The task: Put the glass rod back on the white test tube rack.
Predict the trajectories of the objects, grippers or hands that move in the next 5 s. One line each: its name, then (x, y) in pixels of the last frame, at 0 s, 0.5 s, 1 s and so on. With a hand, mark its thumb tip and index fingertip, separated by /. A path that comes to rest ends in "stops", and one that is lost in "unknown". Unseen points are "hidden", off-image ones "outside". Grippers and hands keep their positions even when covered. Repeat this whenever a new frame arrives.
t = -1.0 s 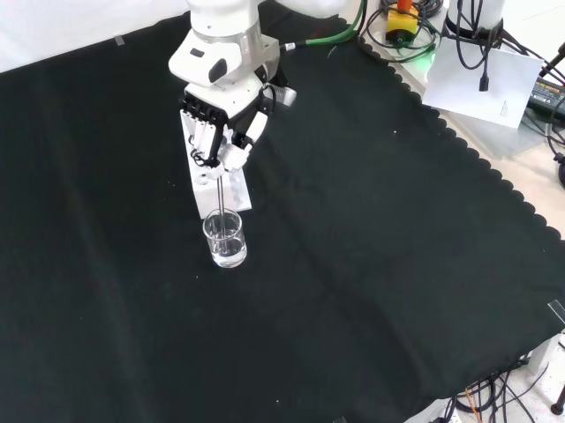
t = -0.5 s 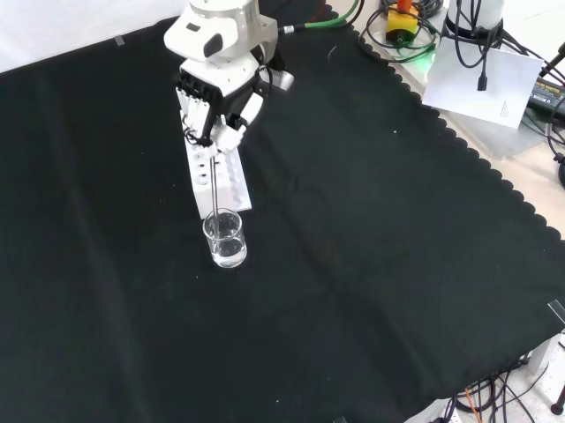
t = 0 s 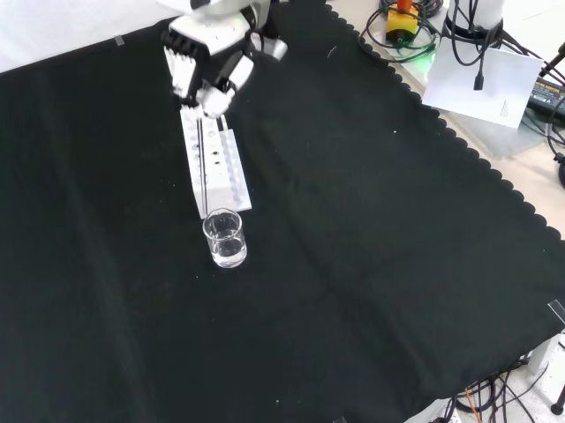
glass rod: (202, 164) (192, 106) (184, 64) (194, 44) (207, 39) (204, 49) (198, 60) (204, 70) (208, 76) (205, 78) (203, 80)
white five-fingered robot hand: (207, 108)/(194, 114) (199, 42)/(184, 46) (189, 8)/(175, 7) (200, 0)/(185, 0) (213, 0)/(200, 0) (210, 0)/(196, 0) (203, 11)/(188, 11) (208, 20)/(194, 21) (212, 26)/(198, 28) (209, 29)/(195, 31) (206, 30)/(192, 32)

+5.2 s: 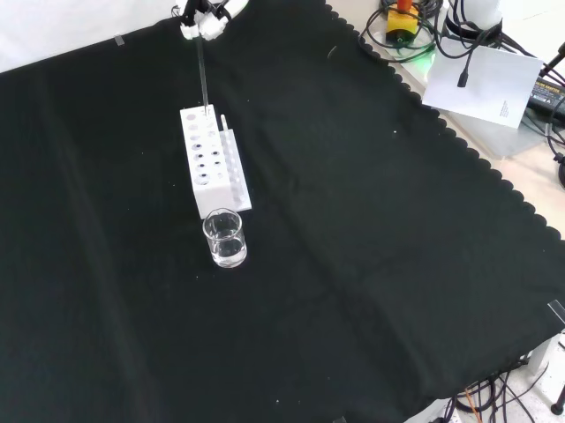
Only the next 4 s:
glass rod: (203, 80) (206, 90) (205, 96) (203, 102) stops
white five-fingered robot hand: (206, 31)/(192, 33) (209, 41)/(195, 44) (206, 50)/(192, 53) (203, 59)/(188, 62) (200, 68)/(186, 70) (200, 73)/(186, 75) (200, 72)/(186, 74) (203, 70)/(185, 71) (203, 64)/(183, 64)

